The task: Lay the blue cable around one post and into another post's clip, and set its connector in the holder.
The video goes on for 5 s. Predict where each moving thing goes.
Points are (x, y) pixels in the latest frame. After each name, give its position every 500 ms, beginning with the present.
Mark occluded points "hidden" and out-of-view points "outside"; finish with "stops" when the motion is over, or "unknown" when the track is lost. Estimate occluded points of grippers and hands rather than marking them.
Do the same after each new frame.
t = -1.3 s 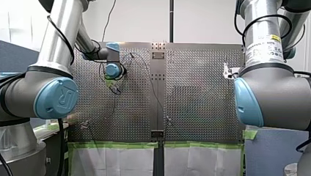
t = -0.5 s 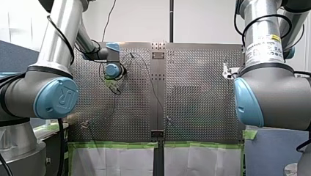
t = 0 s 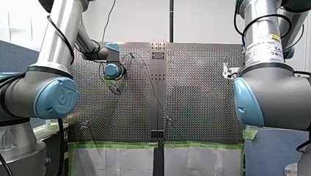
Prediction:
robot's left gripper: (124, 71) (124, 71) (124, 71) (123, 71) (121, 70) (122, 67) (121, 67) (125, 67) (123, 64) (122, 65) (120, 65)

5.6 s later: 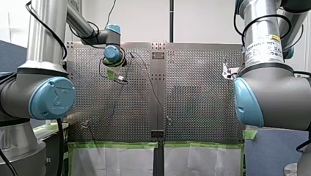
robot's left gripper: (123, 63) (126, 62) (123, 58) (119, 50) (117, 49) (116, 50) (118, 50) stops

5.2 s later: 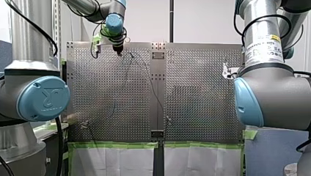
robot's left gripper: (120, 50) (120, 50) (120, 50) (119, 49) (119, 50) (123, 57) (127, 65) (127, 73) (126, 81) (122, 88) (123, 87)

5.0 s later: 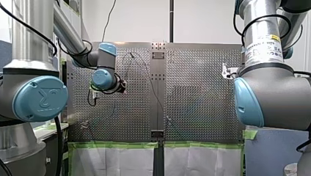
robot's left gripper: (123, 87) (125, 82) (125, 78) (125, 78) (125, 78) (125, 78) (124, 78) (122, 82) (123, 85) stops

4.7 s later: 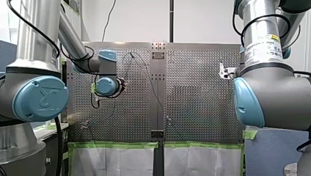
robot's left gripper: (123, 85) (122, 85) (122, 85) (122, 85) (122, 85) (122, 85) (122, 85) (123, 87) (121, 92) (121, 99) (121, 99)
robot's right gripper: (226, 74) (225, 75) (224, 77) (224, 78) (224, 77) (223, 77) (219, 73) (208, 68) (199, 81) (190, 91) (180, 97)

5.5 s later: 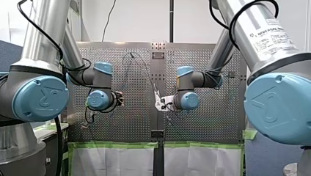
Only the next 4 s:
robot's right gripper: (166, 103) (159, 104) (163, 103) stops

